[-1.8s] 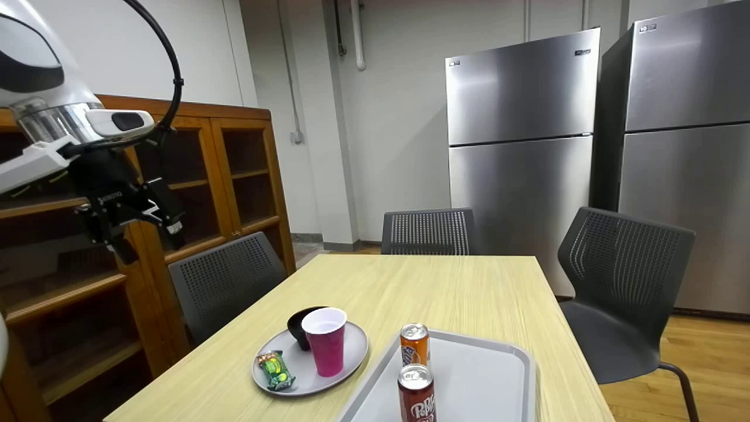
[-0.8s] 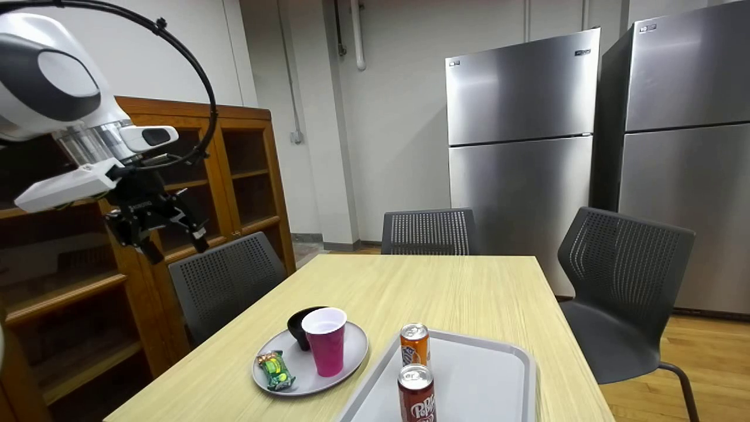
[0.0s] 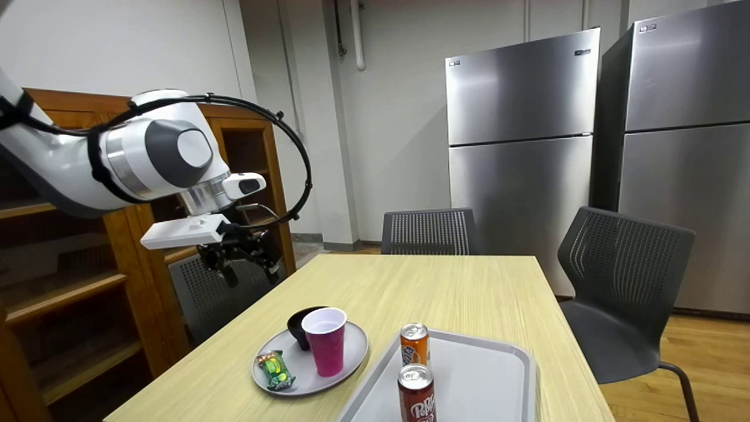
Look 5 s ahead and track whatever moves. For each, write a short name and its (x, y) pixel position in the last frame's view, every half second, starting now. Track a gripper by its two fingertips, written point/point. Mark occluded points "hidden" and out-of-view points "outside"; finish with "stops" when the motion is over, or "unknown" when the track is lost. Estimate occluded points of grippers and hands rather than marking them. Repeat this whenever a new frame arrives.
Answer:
pink plastic cup: (326, 341) (326, 341) (326, 341) (326, 341) (326, 341) (327, 340) (329, 337) (329, 330) (321, 314) (293, 299) (243, 304)
gripper: (275, 280)/(237, 285) (300, 289)/(263, 291) (318, 303)/(283, 303) (323, 316)/(289, 315) (324, 320)/(290, 319) (318, 323)/(300, 322) (314, 322)/(313, 322) (316, 318)/(314, 318) (308, 298)/(306, 298) (278, 284)/(276, 285) (226, 290)/(224, 291)

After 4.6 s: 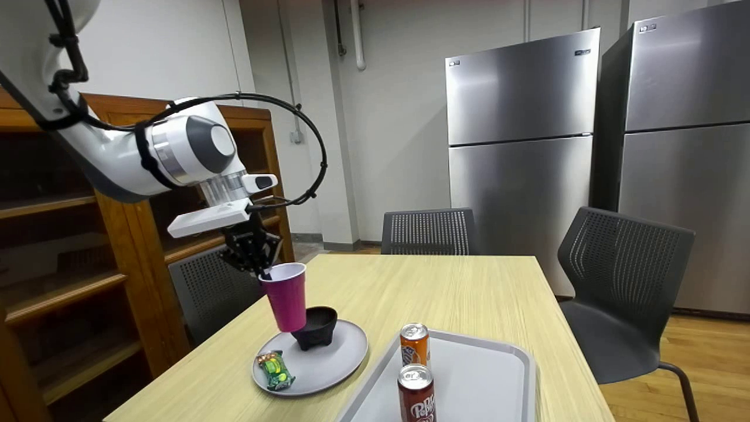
pink plastic cup: (286, 297) (232, 306) (211, 322) (192, 338) (179, 352) (185, 354) (188, 360) (190, 365) stops
gripper: (269, 283)/(267, 284) (215, 293)/(213, 294) (172, 307)/(170, 308) (162, 323)/(159, 324) (160, 340)/(157, 340) (164, 344)/(161, 345) (167, 349)/(164, 351) (178, 351)/(162, 359) (189, 343)/(146, 362) (185, 326)/(137, 345) (197, 295)/(151, 311)

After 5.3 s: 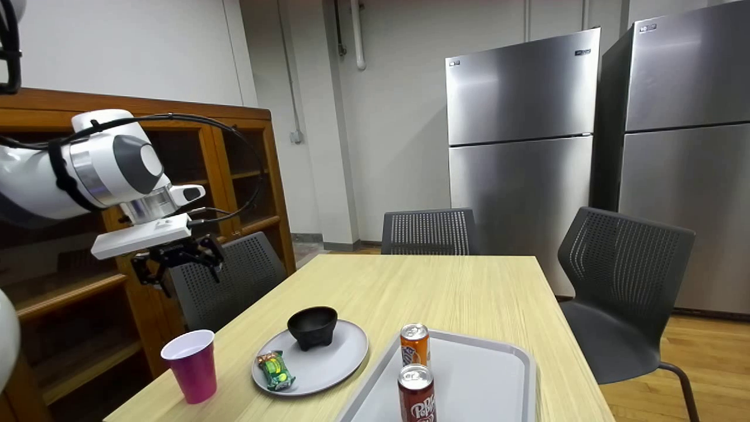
gripper: (219, 279)/(175, 294) (238, 270)/(195, 284) (237, 270)/(195, 283) (247, 271)/(206, 284) (277, 276)/(239, 284) (295, 289)/(260, 295) (303, 304)/(270, 310) (306, 312)/(273, 318) (306, 316)/(273, 322) (300, 321)/(283, 324) (296, 322)/(293, 323)

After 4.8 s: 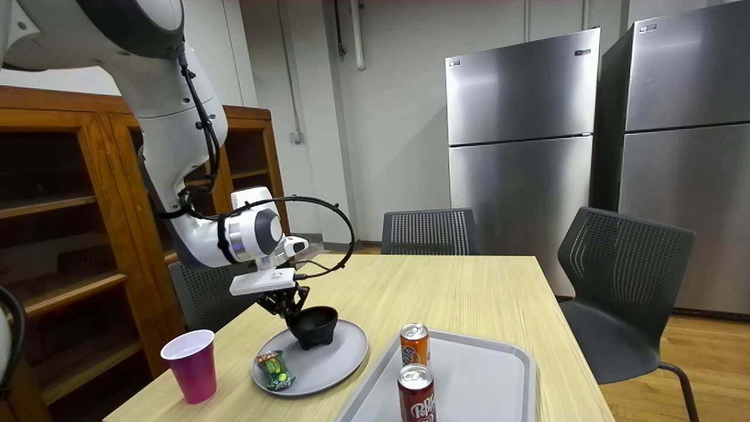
small black bowl: (313, 327) (315, 324) (305, 314) (281, 309) (268, 310) (259, 314) stops
gripper: (296, 323)/(291, 324) (296, 322)/(294, 322) (286, 312)/(284, 312) (263, 305)/(260, 306) (242, 307)/(239, 307) (237, 313)/(234, 314) (237, 316)/(234, 317) (244, 314)/(232, 317) (252, 301)/(223, 308) (257, 286)/(224, 294) (266, 286)/(231, 295)

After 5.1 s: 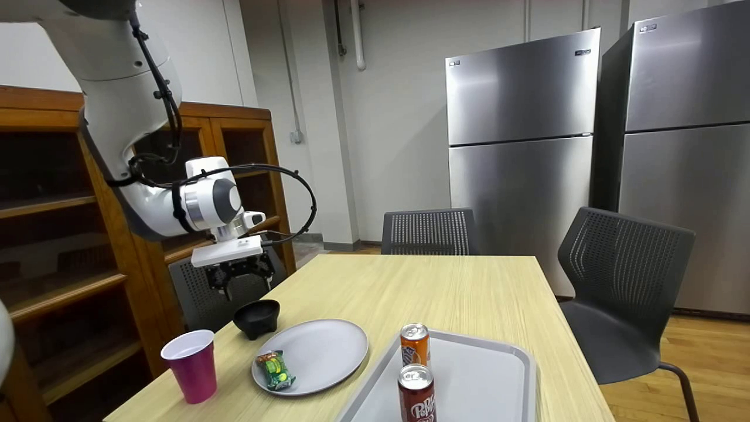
gripper: (268, 288)/(233, 298) (278, 295)/(241, 307) (278, 296)/(241, 308) (281, 309)/(243, 321) (291, 328)/(251, 342) (292, 342)/(251, 357) (292, 352)/(252, 367) (294, 356)/(254, 370) (298, 356)/(258, 370) (293, 362)/(263, 373) (287, 366)/(270, 371)

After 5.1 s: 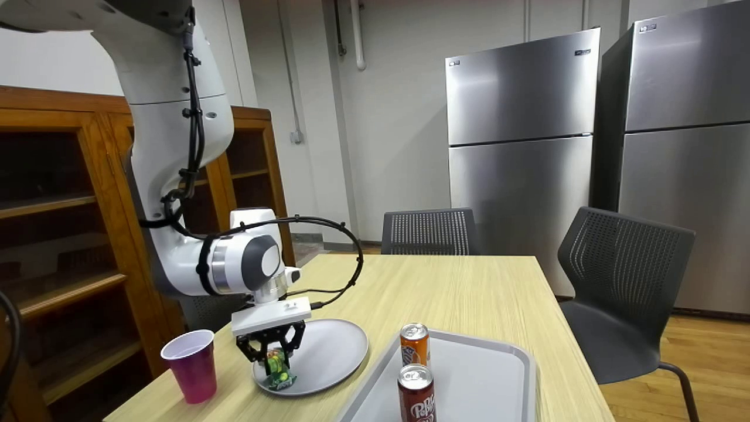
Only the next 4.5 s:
green snack packet: (278, 369) (274, 366) (271, 362) (272, 372) (279, 384) (277, 396) (274, 403) (271, 407) stops
gripper: (286, 365)/(270, 371) (284, 356)/(267, 362) (281, 354)/(264, 361) (279, 367)/(260, 374) (290, 379)/(272, 388) (285, 389)/(267, 400) (280, 398)/(262, 410) (280, 383)/(241, 408) (278, 360)/(235, 385) (281, 350)/(238, 375)

